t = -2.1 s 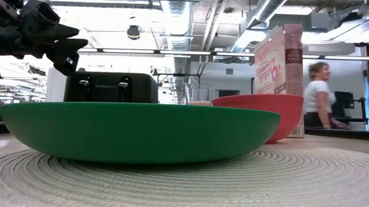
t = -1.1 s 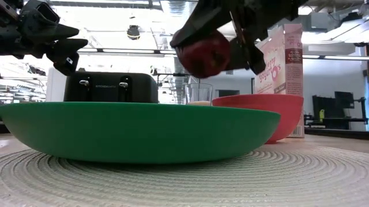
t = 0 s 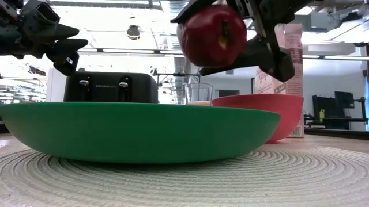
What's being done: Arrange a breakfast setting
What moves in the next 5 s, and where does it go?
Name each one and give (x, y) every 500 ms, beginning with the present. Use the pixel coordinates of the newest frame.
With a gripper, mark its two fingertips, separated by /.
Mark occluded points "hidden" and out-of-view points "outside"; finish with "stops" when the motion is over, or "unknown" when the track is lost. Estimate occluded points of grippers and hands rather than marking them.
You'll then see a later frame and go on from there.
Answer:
red apple: (212, 36) (225, 38) (236, 58) (228, 76) (224, 89) (224, 97) (226, 106) (232, 106) (235, 107) stops
robot's right gripper: (186, 22)/(209, 67) (197, 29)/(224, 77) (202, 51)/(232, 94) (199, 71)/(235, 111) (200, 78)/(237, 116) (200, 79)/(242, 120) (195, 65)/(236, 111) outside/(221, 32) outside outside/(283, 8) outside/(303, 17)

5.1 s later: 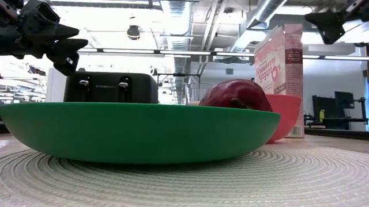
robot's left gripper: (85, 42)/(78, 35) (85, 42)/(78, 35) (85, 42)/(78, 35) (85, 42)/(78, 35) (85, 42)/(78, 35) (85, 42)/(78, 35) (86, 43)/(78, 35) (92, 46)/(87, 39) (98, 29)/(97, 22) (113, 27)/(117, 22) (132, 40)/(138, 35)
robot's right gripper: outside/(306, 18) (356, 2)/(315, 36) (362, 19)/(318, 48) (363, 22)/(318, 54) (360, 23)/(319, 59) (359, 28)/(320, 63) stops

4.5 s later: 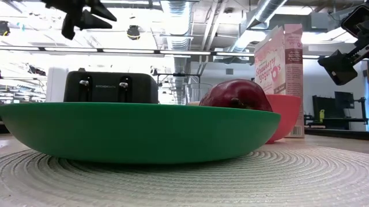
brown bagel: hidden hidden hidden hidden hidden hidden hidden hidden hidden (141, 72) (139, 59)
robot's left gripper: (113, 27)/(117, 22) (132, 40)/(138, 35) (141, 66)/(149, 60) (141, 71)/(150, 69) (137, 78)/(146, 76) (138, 84)/(147, 82) (138, 84)/(144, 83) (142, 84)/(144, 84) (144, 77)/(145, 77) (143, 60)/(144, 60) (144, 50)/(145, 49)

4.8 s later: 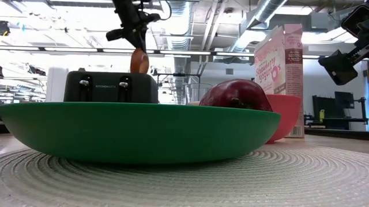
brown bagel: (140, 64) (139, 50) (139, 35) (138, 27) (142, 37) (144, 54) (144, 71) (145, 89) (142, 106) (141, 112) hidden
robot's left gripper: (143, 54)/(144, 53) (144, 44)/(145, 44) (143, 25)/(143, 24) (139, 7)/(139, 6) (145, 14)/(145, 13) (145, 28)/(145, 28) (132, 37)/(131, 37) (135, 68)/(133, 68) (133, 86)/(131, 87) (138, 88)/(126, 92) (148, 67)/(132, 70)

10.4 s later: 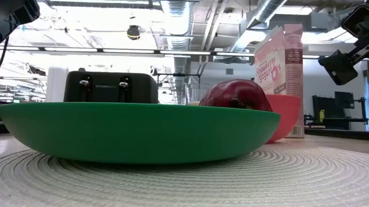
robot's right gripper: (359, 28)/(320, 64) (359, 28)/(320, 64) (359, 28)/(320, 64) (359, 28)/(320, 64) (358, 28)/(319, 63) (319, 17)/(308, 58) outside/(301, 34) outside/(291, 15) outside outside outside

